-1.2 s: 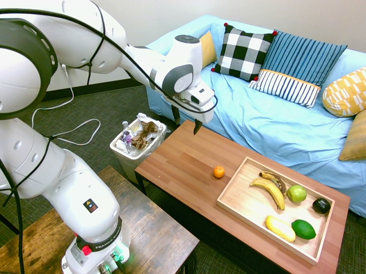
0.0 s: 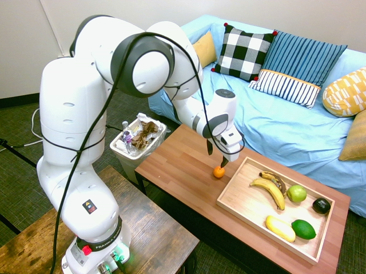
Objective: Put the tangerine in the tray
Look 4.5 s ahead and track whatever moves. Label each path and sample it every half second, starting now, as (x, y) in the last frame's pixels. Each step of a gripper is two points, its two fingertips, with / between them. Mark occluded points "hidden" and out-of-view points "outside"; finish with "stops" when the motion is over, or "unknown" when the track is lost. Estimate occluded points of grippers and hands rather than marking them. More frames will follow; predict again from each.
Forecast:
orange tangerine: (218, 172) (218, 172) (218, 172) (223, 172) (237, 172) (249, 180) (252, 195) (252, 199) stops
gripper: (223, 165)/(212, 153) (223, 174)/(213, 163) (223, 178)/(214, 167) (223, 176)/(216, 167) (230, 168)/(225, 162) (253, 184)/(249, 177) (255, 200)/(251, 193) (254, 202)/(250, 195) (258, 204)/(250, 191) (269, 198)/(259, 181)

